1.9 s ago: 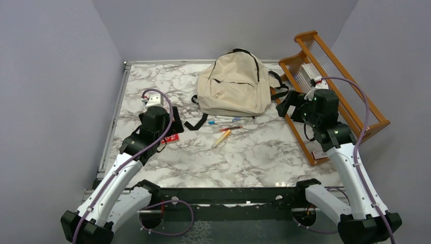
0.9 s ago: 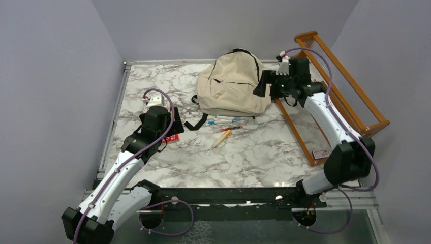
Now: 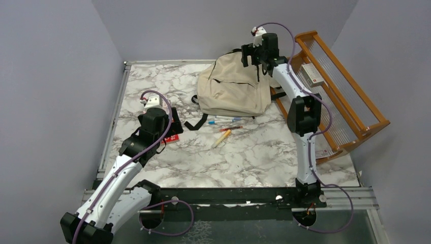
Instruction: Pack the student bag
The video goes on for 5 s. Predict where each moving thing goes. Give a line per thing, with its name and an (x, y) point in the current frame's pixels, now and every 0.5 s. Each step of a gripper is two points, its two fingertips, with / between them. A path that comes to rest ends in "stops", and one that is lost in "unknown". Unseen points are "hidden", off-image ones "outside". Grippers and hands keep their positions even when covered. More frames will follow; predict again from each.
beige backpack: (234, 84) (234, 84) (234, 84) (242, 69) (232, 60) (227, 85) (238, 100) (243, 123) (244, 143) (243, 148) (243, 148)
robot's left gripper: (159, 126)/(180, 122) (159, 126)/(179, 122) (160, 127)/(180, 123) (159, 126)/(179, 122) (156, 105)/(178, 104) (143, 94)/(167, 100) (162, 95)/(183, 104) (165, 92)/(186, 101) (174, 95)/(195, 102) (178, 100)/(198, 106) (178, 105)/(198, 111)
robot's right gripper: (242, 60)/(257, 56) (241, 67)/(255, 62) (247, 66)/(248, 65) (253, 32)/(253, 32) (242, 20)/(242, 20) (243, 53)/(243, 53) (242, 82)/(242, 82) (246, 111)/(246, 111) (255, 120)/(258, 119) (270, 123)/(289, 127) (277, 137)/(295, 147)

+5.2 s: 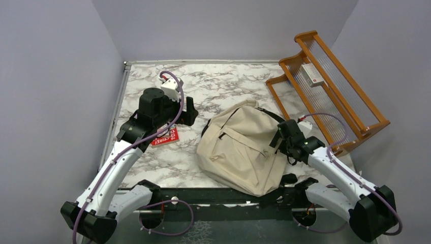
beige backpack: (243, 148) (243, 148) (242, 143) (234, 136) (226, 129) (221, 135) (219, 140) (218, 141) (215, 139) (213, 135) (213, 133)
robot's left gripper: (179, 106)/(198, 112) (178, 108)/(197, 113) (176, 107)/(196, 112) (156, 97)/(179, 101) (145, 106)/(169, 115) (169, 108)/(187, 130) (182, 108)/(196, 130) (194, 123)/(199, 133) (196, 122)/(196, 122) (198, 112)/(198, 112) (199, 109)/(199, 110)
robot's right gripper: (275, 143)/(292, 153) (276, 147)/(281, 150) (276, 135)/(276, 135) (259, 110)/(259, 110) (243, 102)/(243, 102) (240, 115)/(240, 115) (240, 118)/(240, 118) (239, 115)/(239, 115) (242, 114)/(244, 106) (253, 112)/(261, 105) (242, 114)/(247, 115)

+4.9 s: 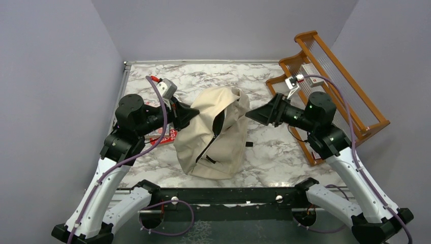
beige backpack: (213, 133) (212, 133) (212, 133) (222, 103) (242, 99) (240, 127) (228, 127) (226, 132) stops
robot's left gripper: (199, 109)/(199, 110) (199, 108)/(200, 108) (200, 108)/(200, 109) (202, 90)/(202, 90) (213, 62)/(214, 62) (205, 116)/(205, 116) (189, 112)/(193, 111) (175, 105)/(187, 102) (196, 108)/(198, 108) (208, 121)/(210, 121) (198, 130)/(205, 129)
robot's right gripper: (247, 113)/(253, 113) (217, 127)/(224, 128) (214, 112)/(222, 113) (223, 93)/(223, 93) (248, 55)/(248, 55) (237, 106)/(237, 106) (220, 98)/(220, 98) (210, 111)/(210, 111) (209, 123)/(209, 123) stops

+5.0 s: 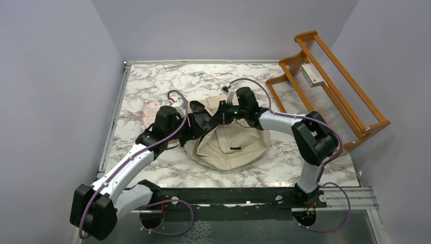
robot's left gripper: (198, 132)/(205, 132) (199, 139)/(204, 139) (201, 137)/(201, 137) (198, 137)/(202, 137) (204, 116)/(206, 116) (203, 123)/(206, 123) (200, 129)/(206, 130) (202, 133)/(209, 134) (207, 135)/(207, 135) (206, 128)/(206, 128) (204, 131)/(204, 131)

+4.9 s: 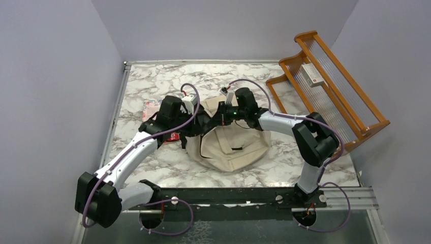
robot's left gripper: (205, 131)/(205, 131) (198, 131)/(198, 131) (200, 132)/(200, 132) (211, 137)/(211, 137) (229, 151)/(229, 151) (230, 157)/(230, 157) (200, 135)/(210, 138) (183, 131)/(196, 130) (185, 127)/(199, 123) (190, 129)/(198, 128) (195, 129)/(195, 129)
robot's right gripper: (209, 123)/(209, 123) (206, 120)/(206, 120) (201, 111)/(201, 111) (200, 109)/(200, 109) (199, 109)/(199, 109) (199, 105)/(200, 105) (208, 102)/(215, 100) (219, 132)/(226, 129) (218, 137)/(224, 137) (214, 136)/(218, 142) (206, 139)/(210, 147)

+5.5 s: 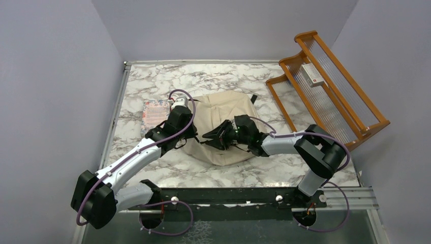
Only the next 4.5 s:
robot's left gripper: (197, 129)/(197, 129) (197, 129)/(197, 129) (197, 129)/(197, 129) (196, 128)/(196, 128) (194, 128)/(194, 128) (190, 130)/(190, 130) (184, 129)/(194, 128) (178, 131)/(194, 127) (175, 138)/(188, 132) (170, 143)/(182, 136)
robot's right gripper: (203, 136)/(205, 142) (203, 137)/(203, 137) (216, 130)/(216, 130) (242, 138)/(242, 138) (248, 138)/(248, 138) (249, 130)/(257, 130) (221, 136)/(226, 135) (209, 132)/(213, 135) (193, 113)/(201, 115) (187, 119)/(196, 120)

